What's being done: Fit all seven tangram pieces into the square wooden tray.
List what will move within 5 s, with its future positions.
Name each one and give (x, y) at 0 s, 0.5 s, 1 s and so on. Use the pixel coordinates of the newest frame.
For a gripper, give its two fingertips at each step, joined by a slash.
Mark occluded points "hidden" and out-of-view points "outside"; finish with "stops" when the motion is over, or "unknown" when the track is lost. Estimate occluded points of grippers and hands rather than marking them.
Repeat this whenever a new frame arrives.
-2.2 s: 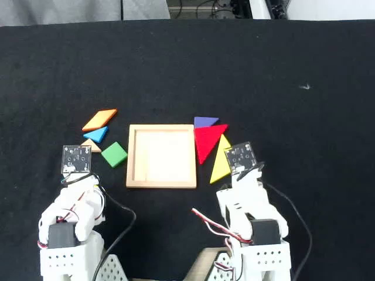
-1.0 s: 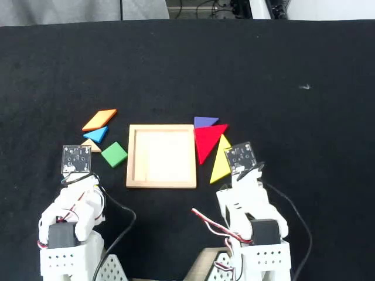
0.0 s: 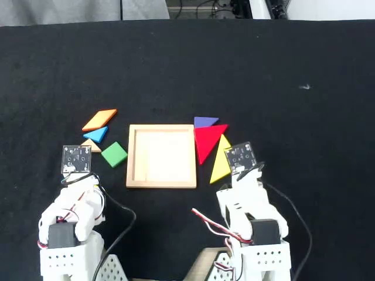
left gripper: (91, 186)/(87, 186) (91, 186)/(87, 186) (91, 186)/(87, 186) (92, 184)/(87, 184) (90, 175)/(85, 175) (80, 156)/(73, 159) (77, 137)/(64, 147) (79, 126)/(67, 135) (90, 131)/(77, 138) (101, 136)/(88, 142) (108, 141)/(95, 144)
right gripper: (225, 185)/(229, 184) (225, 185)/(229, 184) (225, 185)/(229, 184) (225, 185)/(229, 184) (225, 180)/(229, 179) (229, 156)/(233, 154) (240, 128)/(244, 127) (237, 113)/(242, 112) (235, 119)/(240, 118) (233, 125)/(238, 124) (231, 130)/(236, 129)

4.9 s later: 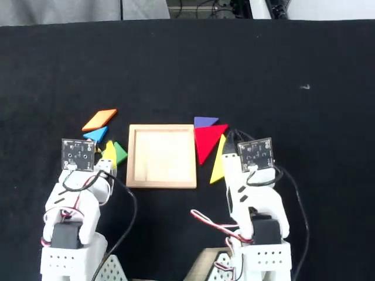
large yellow triangle: (224, 161) (224, 161) (224, 161) (224, 161) (224, 161) (224, 161) (224, 161) (229, 161) (235, 161) (239, 159) (241, 159)
left gripper: (110, 140)/(97, 144) (101, 144)/(89, 146) (93, 146)/(81, 147) (91, 140)/(79, 143) (90, 137)/(78, 141) stops
right gripper: (231, 131)/(236, 129) (231, 129)/(236, 128) (231, 130)/(236, 129) (229, 133)/(233, 131) (220, 142)/(225, 141) (215, 155)/(220, 152) (214, 161)/(219, 159) (219, 163)/(224, 161) (228, 160)/(233, 157) (236, 154)/(242, 151) (240, 153)/(248, 148)

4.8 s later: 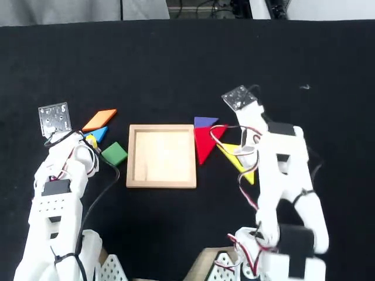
large yellow triangle: (241, 159) (241, 159) (240, 159) (240, 160) (239, 160) (239, 159) (233, 157) (185, 162) (162, 165) (157, 166) (156, 168)
left gripper: (90, 136)/(78, 140) (90, 136)/(78, 140) (90, 136)/(78, 140) (90, 136)/(78, 140) (90, 136)/(78, 140) (90, 136)/(78, 140) (90, 136)/(78, 140) (64, 145)/(52, 150) (54, 149)/(43, 155) stops
right gripper: (241, 151)/(247, 148) (239, 155)/(248, 149) (237, 160)/(250, 150) (235, 164)/(251, 151) (233, 166)/(252, 149) (234, 164)/(247, 149) (229, 162)/(241, 147) (184, 171)/(187, 153) (165, 174)/(161, 155) (162, 175)/(154, 156) (160, 177)/(154, 156)

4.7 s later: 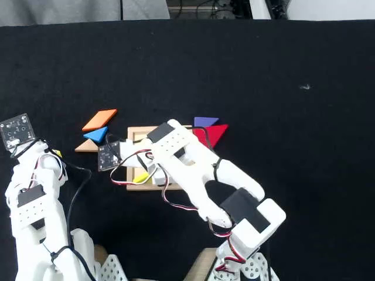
large yellow triangle: (155, 167) (156, 168) (158, 170) (160, 170) (160, 168) (160, 168) (161, 171) (161, 176) stops
right gripper: (160, 176)/(152, 157) (160, 177)/(154, 156) (161, 178)/(157, 154) (162, 174)/(159, 150) (165, 154)/(163, 139) (161, 152)/(162, 145) (160, 155)/(162, 148) (172, 147)/(174, 141) (192, 126)/(195, 121) (194, 122)/(198, 118) (197, 119)/(201, 115)

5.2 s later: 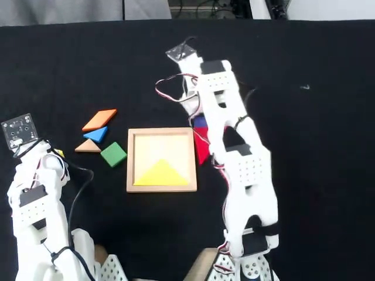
large red triangle: (207, 139) (210, 141) (222, 149) (236, 159) (243, 164) (244, 162) (242, 157) (241, 153) (240, 150) (239, 146) (239, 145)
purple triangle: (203, 124) hidden (219, 144) (220, 142) (220, 141) (220, 140) (221, 139) (220, 138) (219, 138) stops
right gripper: (198, 118)/(203, 114) (200, 124)/(204, 120) (212, 135)/(217, 131) (229, 144)/(234, 140) (242, 145)/(247, 142) (248, 150)/(253, 146) (251, 158)/(256, 155) (252, 161)/(258, 158) (251, 154)/(258, 152) (249, 148)/(257, 146) (246, 144)/(256, 142)

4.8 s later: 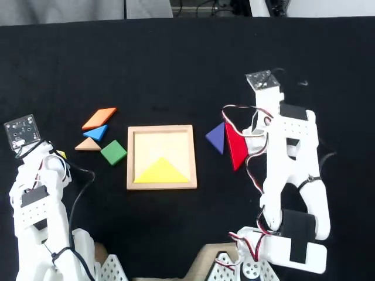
large red triangle: (239, 145) (239, 145) (239, 145) (239, 145) (240, 145) (240, 145) (238, 144) (236, 144) (235, 144) (227, 143) (199, 141)
right gripper: (248, 144)/(257, 142) (241, 144)/(256, 142) (234, 144)/(254, 141) (229, 142)/(254, 140) (229, 142)/(256, 139) (230, 142)/(255, 140) (228, 142)/(252, 140) (225, 144)/(249, 140) (223, 143)/(249, 139) (216, 142)/(241, 138) (190, 142)/(213, 136)

